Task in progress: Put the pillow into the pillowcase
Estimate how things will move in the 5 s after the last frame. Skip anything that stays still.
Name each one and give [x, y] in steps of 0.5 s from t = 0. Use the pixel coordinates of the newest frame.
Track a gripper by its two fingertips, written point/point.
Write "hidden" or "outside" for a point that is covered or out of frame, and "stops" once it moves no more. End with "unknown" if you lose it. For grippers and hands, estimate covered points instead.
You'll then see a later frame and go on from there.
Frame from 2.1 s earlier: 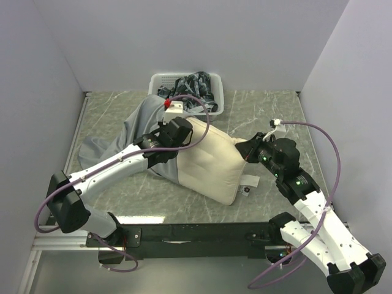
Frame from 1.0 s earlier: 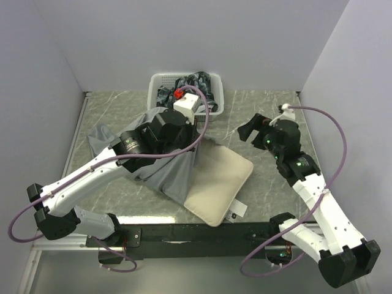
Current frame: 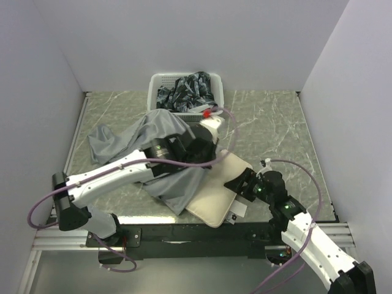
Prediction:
cream pillow: [203, 179] [205, 165] [223, 162] [215, 148] [207, 131] [208, 122] [214, 127] [214, 123] [214, 123] [209, 125] [195, 134]
grey pillowcase: [156, 157] [175, 159] [181, 175] [182, 173] [175, 164] [179, 159] [189, 157] [185, 155] [182, 152] [177, 152] [159, 156]
robot's left gripper: [216, 158]/[216, 158] [249, 163]/[249, 163] [207, 105]/[207, 105] [197, 98]/[197, 98] [200, 93]/[200, 93] [211, 84]/[211, 84] [220, 94]/[220, 94] [204, 82]/[204, 82] [191, 80]/[191, 80] [176, 76]/[176, 76] [173, 79]/[173, 79]
robot's right gripper: [225, 184]/[233, 190] [231, 158]/[231, 158] [244, 130]/[259, 135] [267, 122]/[278, 132] [236, 143]/[242, 152] [240, 129]/[246, 134] [220, 128]/[230, 130] [231, 123]/[248, 128] [229, 135]/[238, 136] [237, 113]/[242, 114] [221, 133]/[236, 134]

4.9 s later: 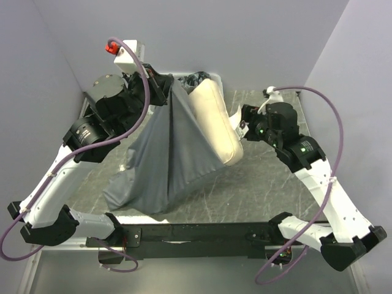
cream pillow: [200, 131] [184, 140] [181, 138] [182, 136] [187, 131] [205, 115] hidden hidden hidden hidden hidden
grey pillowcase: [164, 157] [150, 153] [153, 141] [156, 136] [166, 132] [219, 121] [218, 140] [199, 167] [198, 166] [204, 165] [211, 164]
robot's left gripper: [173, 76]/[173, 76] [174, 81]/[174, 81] [175, 79]/[175, 79] [176, 79]/[176, 79] [173, 73]/[173, 73] [168, 49]/[168, 49] [170, 65]/[170, 65] [107, 108]/[121, 93] [119, 150]/[133, 134] [160, 164]/[172, 157] [189, 160]/[190, 160]
robot's right gripper: [228, 125]/[245, 127] [205, 144]/[217, 148] [201, 146]/[209, 152] [195, 144]/[202, 149] [201, 135]/[201, 135] [252, 64]/[252, 64] [248, 58]/[248, 58] [145, 127]/[160, 125] [207, 142]/[225, 145] [232, 165]/[248, 174] [243, 137]/[259, 148]

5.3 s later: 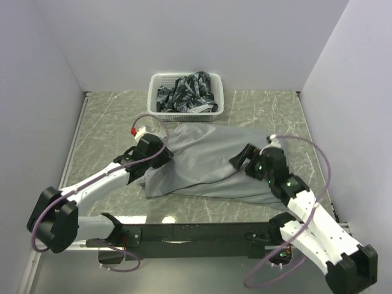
grey pillowcase: [216, 164] [218, 161] [224, 158] [226, 158] [224, 158] [224, 156] [218, 157] [207, 163] [204, 165] stops
robot's left gripper: [166, 158]/[172, 154] [154, 165]/[166, 157] [180, 174]/[180, 174] [145, 163]/[156, 153] [143, 159]/[151, 149] [149, 146]/[149, 146] [136, 132]/[136, 132] [127, 133]/[128, 132] [123, 146]/[133, 133] [138, 160]/[146, 150] [143, 156]/[150, 147]
robot's right gripper: [230, 160]/[245, 168] [229, 177]/[241, 186] [257, 155]/[263, 162] [216, 171]/[229, 173] [177, 207]/[192, 203] [183, 205]/[184, 205] [186, 206]/[186, 206] [155, 222]/[164, 214] [178, 180]/[194, 174] [226, 149]/[243, 150] [240, 146]/[256, 150]

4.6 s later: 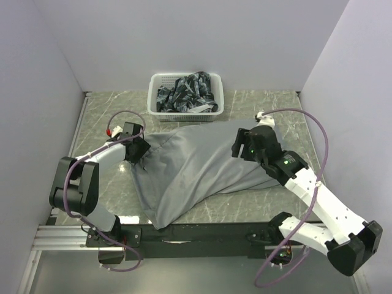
grey pillowcase: [204, 165] [204, 165] [204, 165] [204, 165] [204, 165] [203, 164] [195, 162] [180, 157] [180, 157] [180, 157] [190, 144]
robot's left gripper: [139, 160]/[147, 150] [143, 156]/[150, 148] [143, 154]/[146, 150] [140, 155]/[146, 147] [144, 157]/[150, 150] [146, 150]/[146, 150] [120, 129]/[120, 129] [98, 117]/[98, 117] [96, 117]/[96, 117] [98, 113]/[98, 113] [96, 110]/[96, 110]
robot's right gripper: [233, 147]/[250, 149] [240, 147]/[256, 150] [239, 145]/[255, 149] [239, 146]/[255, 150] [239, 146]/[255, 150] [239, 147]/[254, 151] [242, 144]/[259, 151] [253, 160]/[268, 173] [264, 154]/[273, 170] [247, 124]/[261, 134] [262, 131]/[262, 131]

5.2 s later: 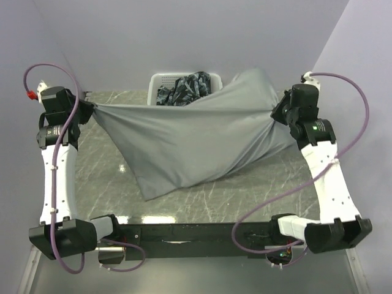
grey pillowcase: [197, 135] [169, 151] [170, 153] [177, 155] [190, 157] [197, 158] [195, 156] [198, 147] [201, 150] [203, 159] [208, 160]
robot's left gripper: [93, 104]/[93, 104] [99, 104]/[99, 103] [91, 124]/[100, 109] [130, 143]/[143, 133] [165, 168]/[181, 165] [156, 164]/[156, 164] [153, 165]/[153, 165] [148, 159]/[148, 159] [157, 161]/[158, 161] [148, 147]/[162, 140] [162, 142]/[164, 141]
robot's right gripper: [274, 110]/[274, 110] [234, 148]/[253, 153] [236, 167]/[248, 175] [248, 151]/[248, 151] [254, 152]/[272, 161] [243, 167]/[260, 176] [245, 171]/[258, 183] [249, 150]/[249, 150] [267, 145]/[281, 152] [238, 161]/[257, 168] [237, 162]/[256, 169]

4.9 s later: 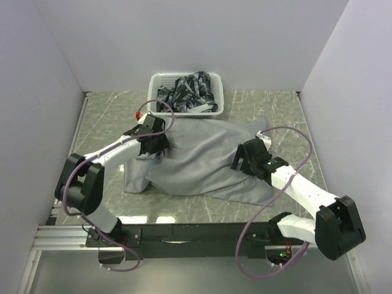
grey pillowcase: [203, 159] [221, 162] [238, 168] stops
robot's left gripper: [157, 150]/[167, 145] [183, 150]/[183, 150] [183, 162]/[187, 161] [161, 174]/[173, 171] [168, 181]/[182, 181] [169, 179]/[182, 179] [173, 179]/[183, 180] [164, 165]/[164, 165] [160, 155]/[167, 154] [171, 179]/[179, 181] [174, 179]/[183, 182]
robot's right gripper: [235, 165]/[253, 171] [252, 146]/[270, 156] [235, 153]/[254, 159] [229, 161]/[248, 166] [229, 160]/[249, 165] [229, 160]/[248, 165] [230, 160]/[249, 165] [221, 169]/[240, 171] [199, 189]/[217, 186] [231, 170]/[248, 173] [227, 177]/[244, 179]

